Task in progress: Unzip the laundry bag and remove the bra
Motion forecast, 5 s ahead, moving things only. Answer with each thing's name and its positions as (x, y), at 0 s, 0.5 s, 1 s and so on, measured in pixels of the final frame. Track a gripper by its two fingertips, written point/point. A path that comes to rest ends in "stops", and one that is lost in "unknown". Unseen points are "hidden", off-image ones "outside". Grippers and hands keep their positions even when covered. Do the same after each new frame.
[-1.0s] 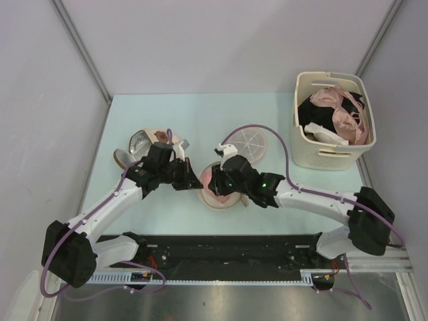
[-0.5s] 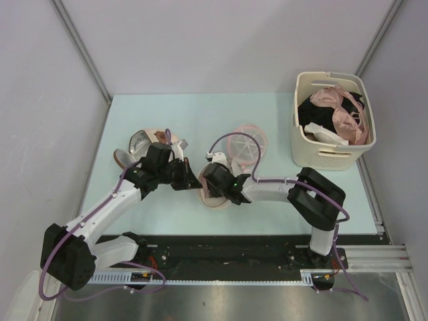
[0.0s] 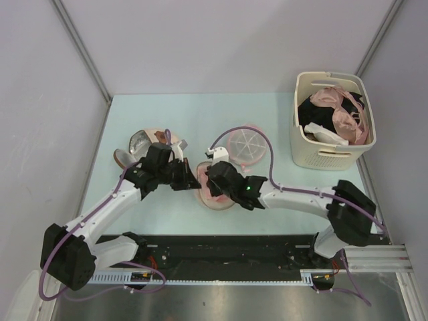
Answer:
cream mesh laundry bag: (219, 187) (222, 190) (224, 191) (223, 191) (223, 191) (223, 191) (223, 191) (223, 191) (223, 190) (215, 186) (185, 177)
pink bra: (214, 185) (211, 185) (207, 183) (218, 131) (331, 75) (329, 85) (314, 82) (311, 95) (314, 94) stops
robot's left gripper: (201, 186)/(201, 186) (201, 188)/(201, 188) (201, 189)/(201, 189) (201, 189)/(201, 189) (201, 190)/(201, 190) (202, 190)/(202, 190) (203, 190)/(203, 190) (203, 190)/(203, 190) (202, 187)/(202, 187) (192, 170)/(192, 170) (151, 165)/(151, 165)
robot's right gripper: (209, 183)/(209, 183) (211, 175)/(211, 175) (207, 175)/(207, 175) (236, 118)/(236, 118) (343, 56)/(343, 56) (331, 57)/(331, 57) (314, 81)/(314, 81) (311, 96)/(316, 98) (323, 64)/(338, 73) (281, 87)/(299, 92) (293, 123)/(313, 128)

